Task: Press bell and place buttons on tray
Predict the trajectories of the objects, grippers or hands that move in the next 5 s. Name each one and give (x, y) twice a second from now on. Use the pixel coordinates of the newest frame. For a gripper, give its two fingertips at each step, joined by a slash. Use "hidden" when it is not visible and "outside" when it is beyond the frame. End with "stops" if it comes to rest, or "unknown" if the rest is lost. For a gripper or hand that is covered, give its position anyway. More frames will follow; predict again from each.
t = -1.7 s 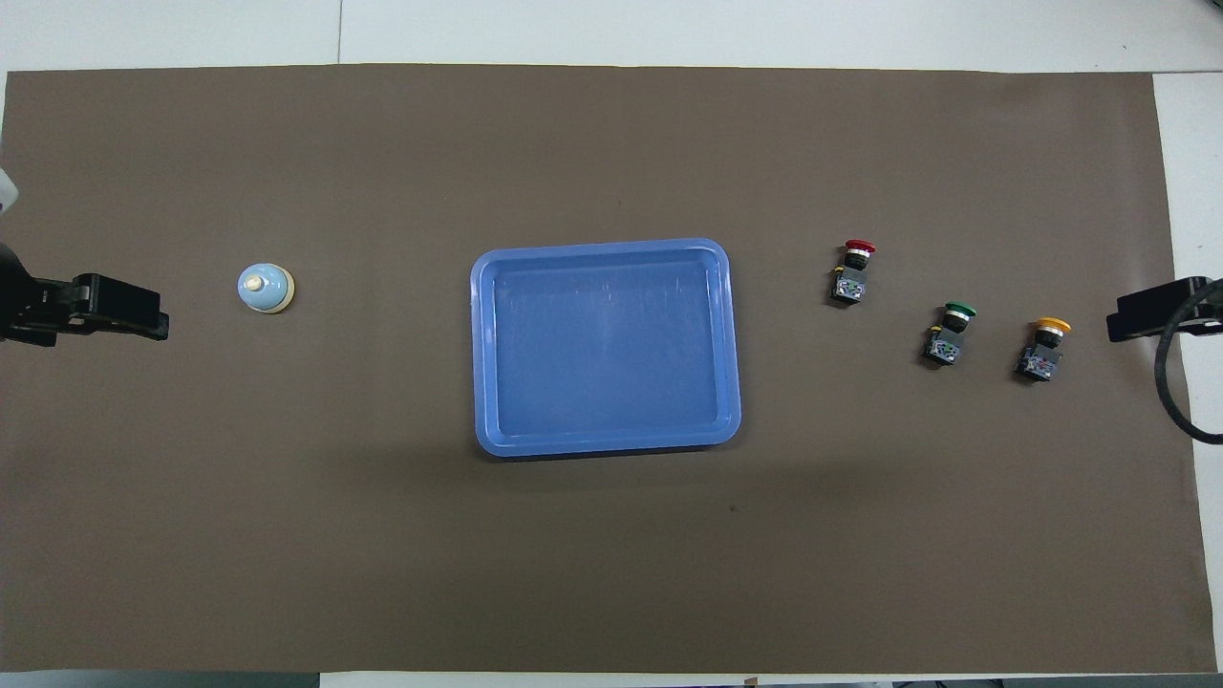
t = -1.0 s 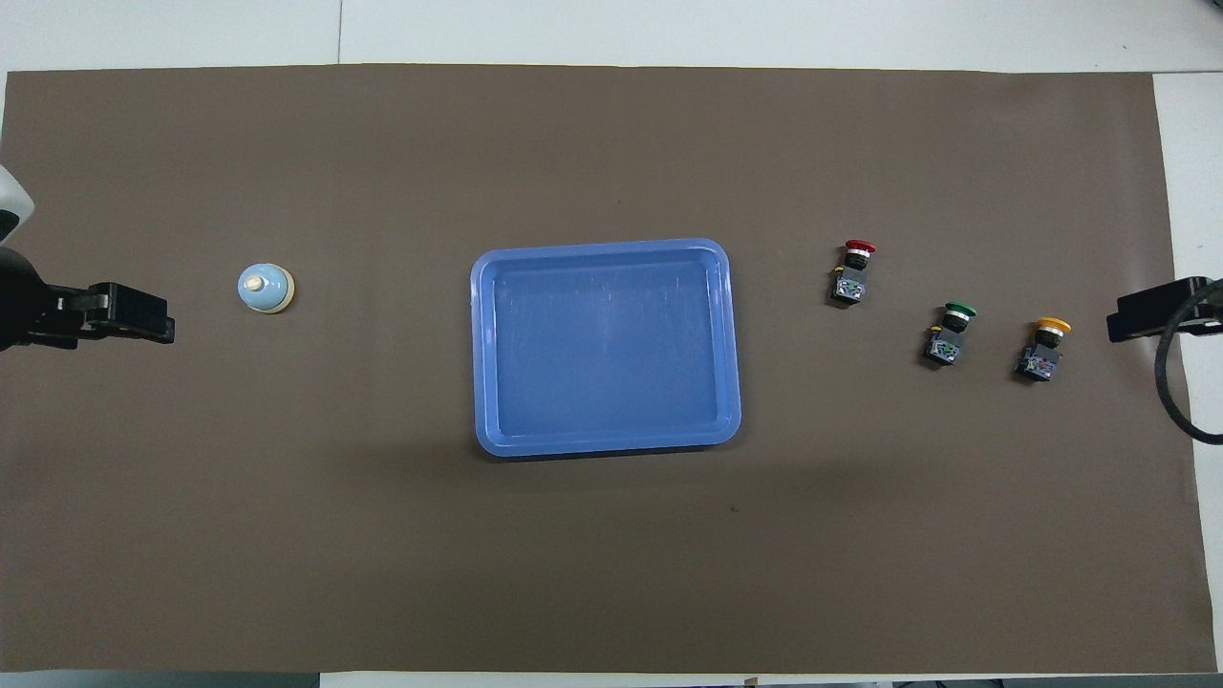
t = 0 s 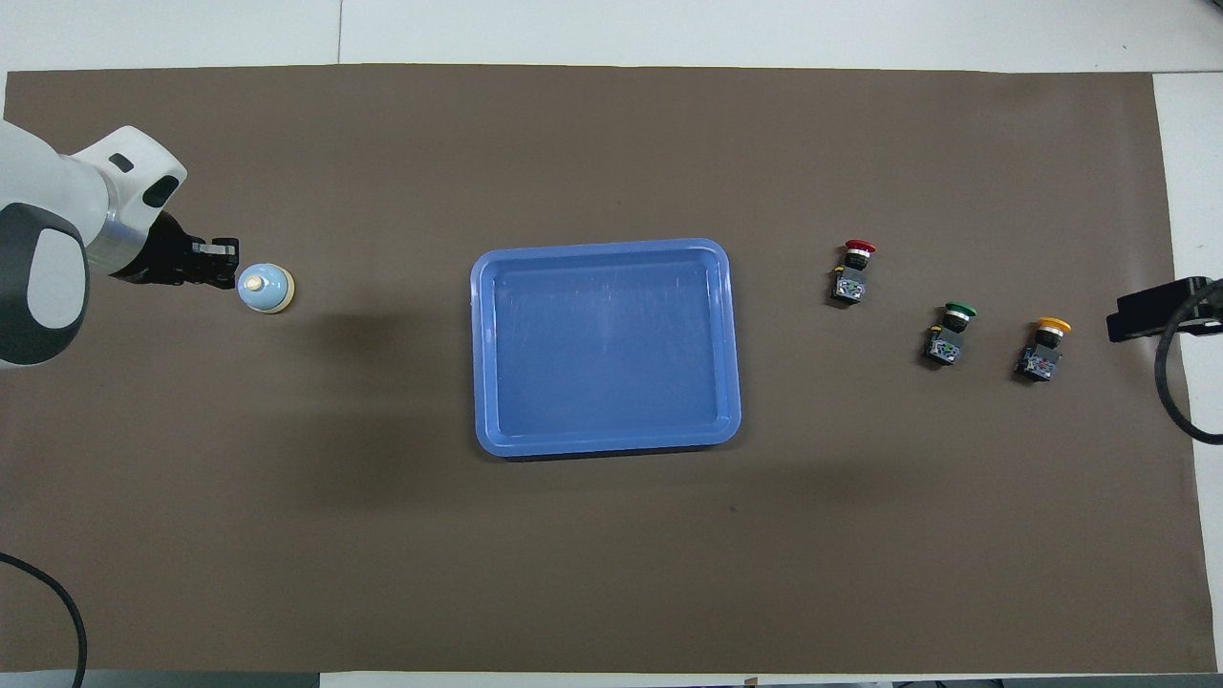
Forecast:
robot's left gripper: (222, 276)/(222, 276) (230, 277)/(229, 277) (239, 275)/(238, 276) (240, 274)/(239, 274) (239, 274)/(238, 274) (250, 284)/(249, 284) (249, 284)/(249, 284) (159, 293)/(125, 299) (104, 314)/outside (91, 322)/outside (97, 317)/outside
robot's right gripper: outside/(1121, 327) outside/(1121, 327) outside/(1121, 327) outside/(1121, 327) outside/(1121, 327) outside/(1121, 327) outside/(1121, 327) outside/(1123, 327) outside/(1133, 328) outside/(1125, 327) (1073, 292)/(978, 296)

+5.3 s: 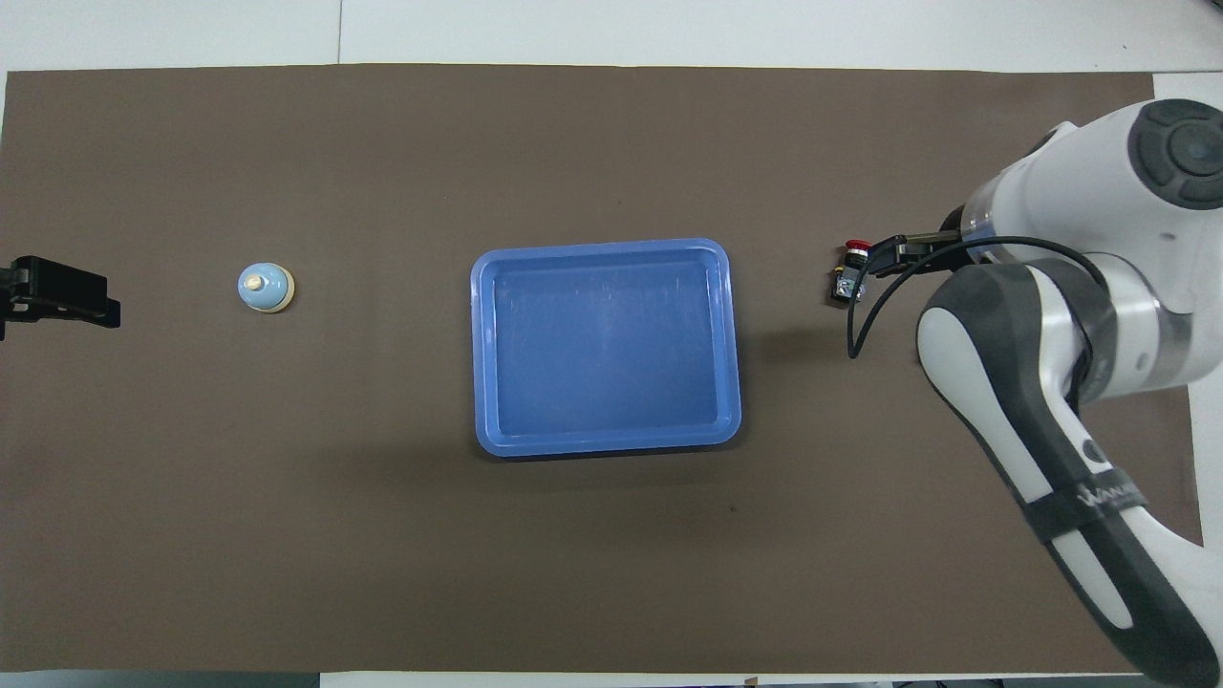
red push button: (852, 271) (852, 271) (852, 271) (852, 271) (841, 266) (719, 296) (673, 357) stops
robot's right gripper: (959, 261)/(879, 265) (902, 255)/(832, 251) (884, 273)/(818, 268) (865, 278)/(829, 275) (850, 274)/(820, 273) (730, 305)/(699, 308) (687, 351)/(658, 356) (686, 363)/(654, 368) (721, 350)/(652, 357) (883, 311)/(805, 301) (990, 315)/(914, 303)

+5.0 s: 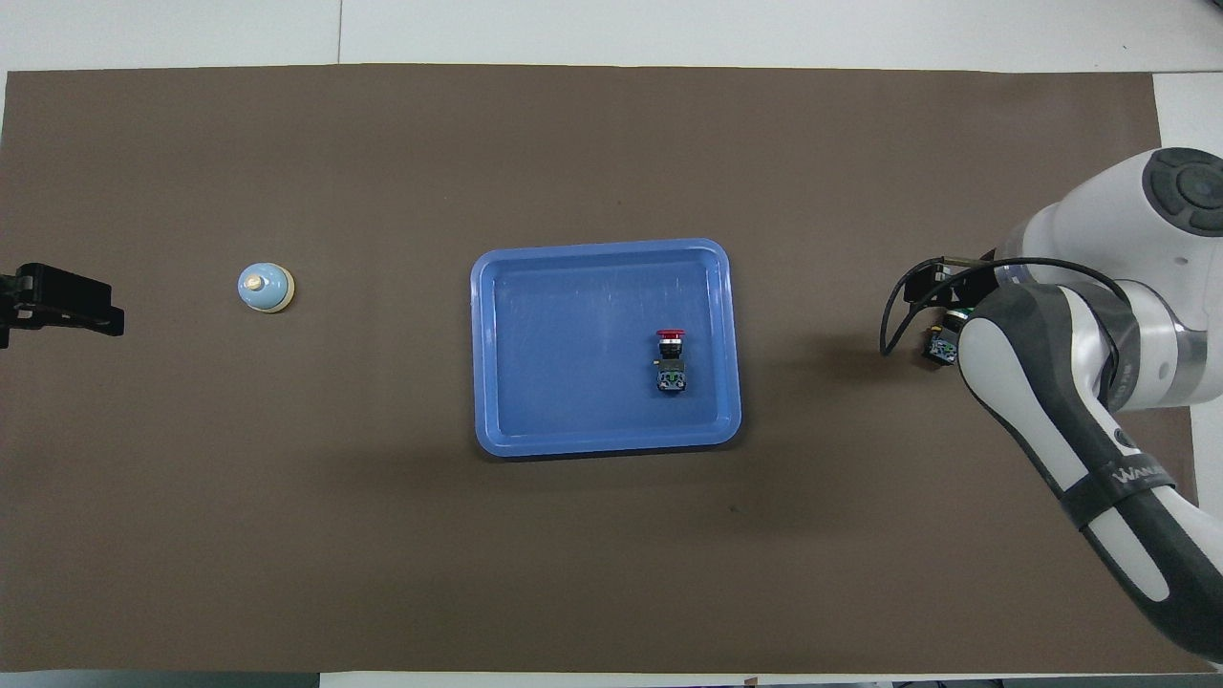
green push button: (950, 334) (950, 334) (950, 334) (948, 334) (942, 334) (860, 297) (709, 318) (626, 352) (607, 365) stops
robot's right gripper: (990, 315)/(915, 302) (993, 334)/(923, 318) (974, 334)/(908, 318) (954, 331)/(921, 323) (953, 334)/(925, 327) (873, 296)/(842, 291) (729, 313)/(698, 310) (629, 353)/(600, 351) (621, 360)/(593, 359) (641, 365)/(581, 361) (719, 335)/(644, 322)

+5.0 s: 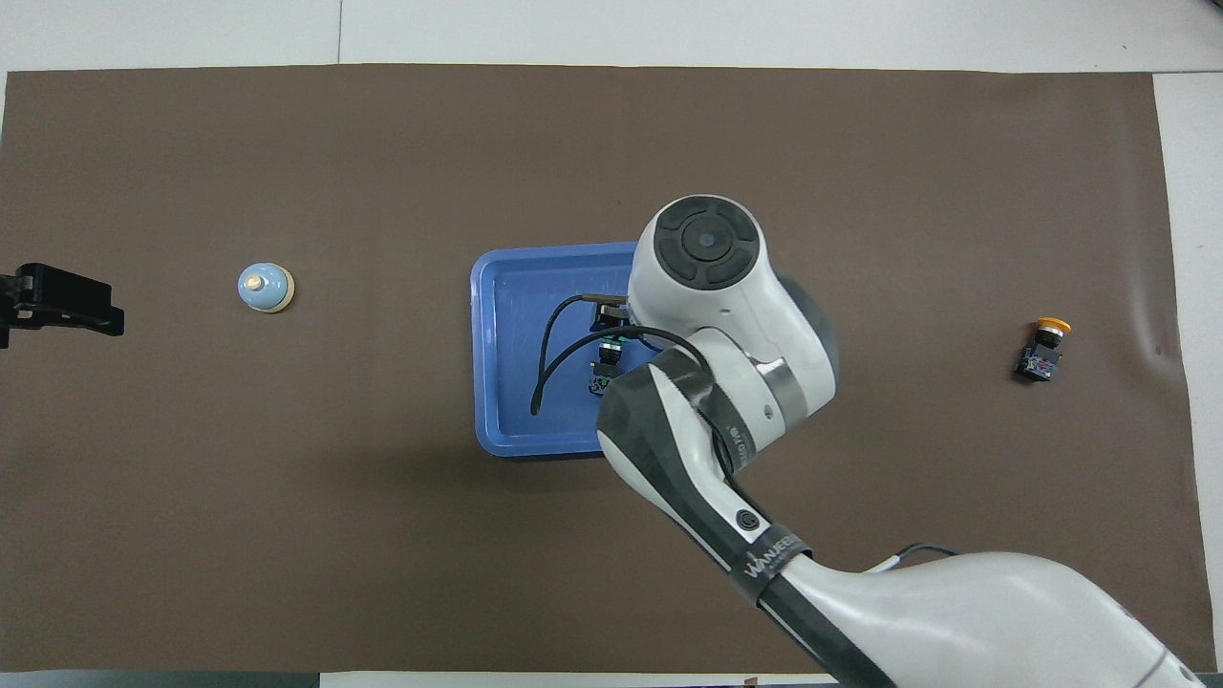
yellow push button: (1043, 350) hidden (1043, 350) (1043, 350) (1043, 350) (1042, 350) (1038, 349) (964, 330) (774, 324) (592, 355) hidden
robot's right gripper: (720, 335)/(645, 322) (925, 308)/(843, 290) (1059, 321)/(977, 302) (1107, 357)/(1033, 337) (1085, 356)/(1015, 337) (1071, 359)/(1013, 341) (1052, 359)/(1021, 350) (986, 336)/(954, 327) (790, 334)/(756, 325) (607, 370)/(573, 365) (561, 385)/(530, 383)

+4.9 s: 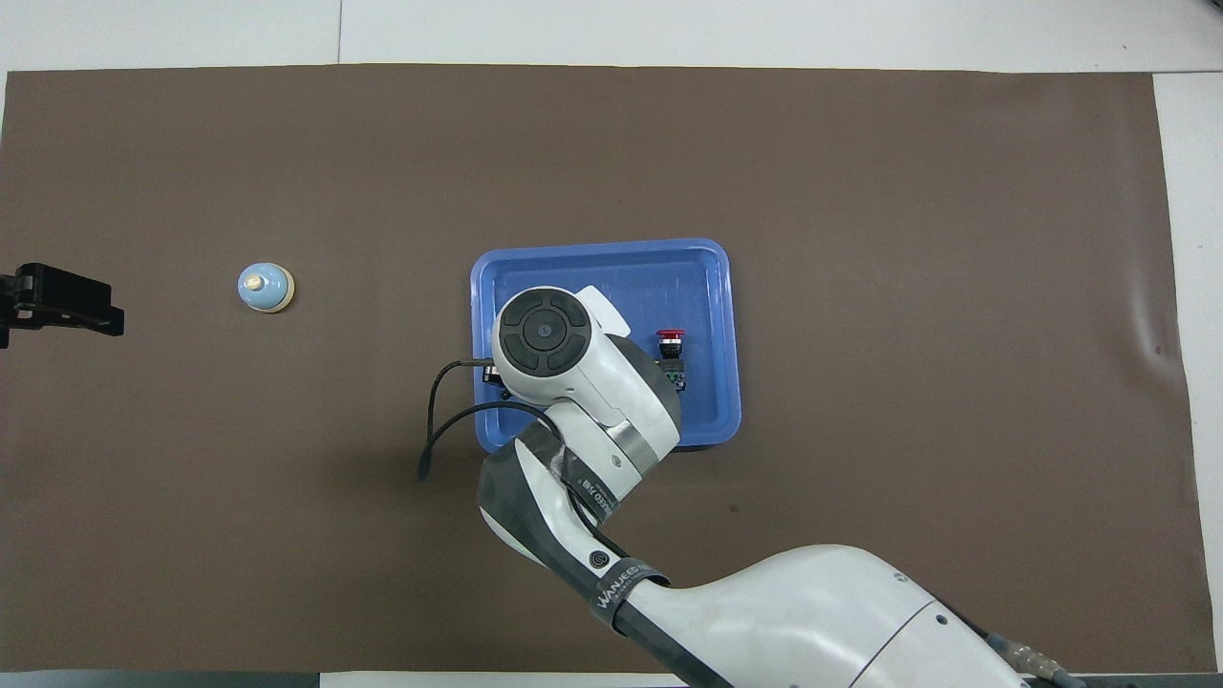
robot's left gripper: (105, 323)/outside (105, 323)/outside (105, 323)/outside (105, 323)/outside (105, 323)/outside (105, 323)/outside (105, 323)/outside (105, 323)/outside (105, 323)/outside (120, 305)/(54, 314) (181, 258)/(181, 258)
robot's right gripper: (562, 384)/(530, 381) (558, 377)/(527, 375) (558, 379)/(526, 377) (587, 380)/(519, 375) (695, 350)/(614, 332) (889, 316)/(793, 302) (1073, 312)/(969, 310) (1197, 324)/(1088, 330) outside/(1142, 333) outside/(1138, 334) outside/(1139, 324)

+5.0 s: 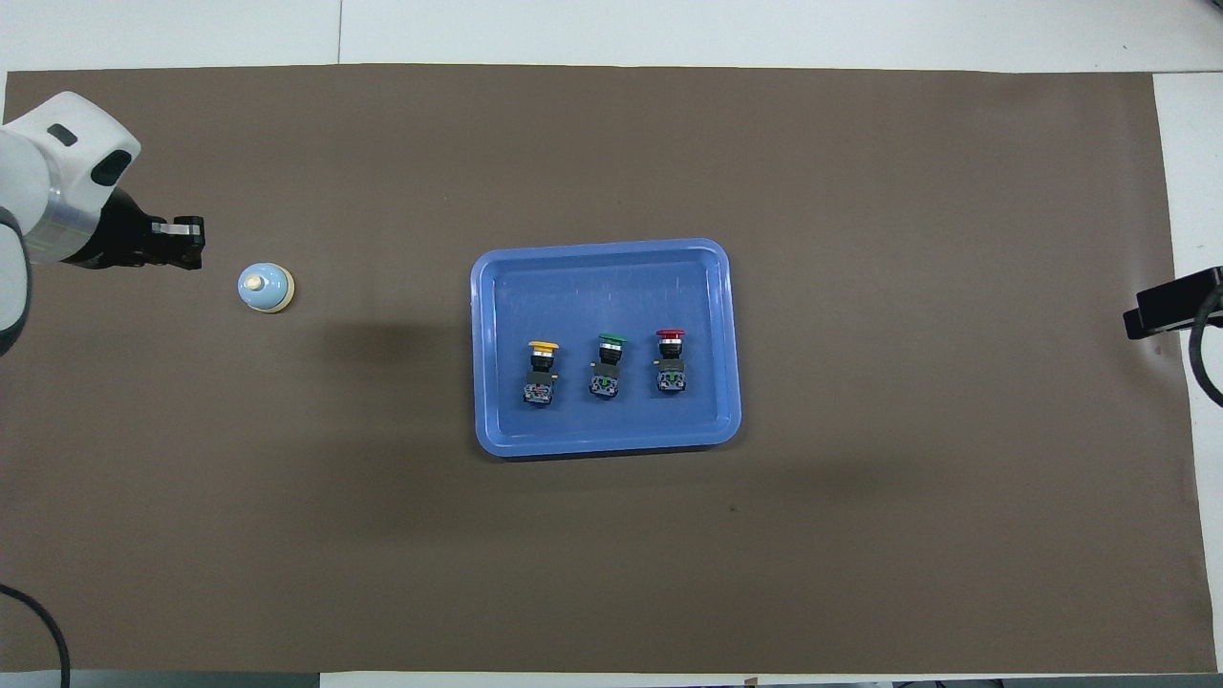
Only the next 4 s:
robot's left gripper: (182, 258)/(181, 258) (197, 249)/(196, 249) (208, 262)/(208, 262) (221, 266)/(220, 266) (233, 272)/(233, 272) (249, 275)/(249, 275) (199, 268)/(188, 269) (119, 319)/(21, 331) (131, 321)/(28, 331)

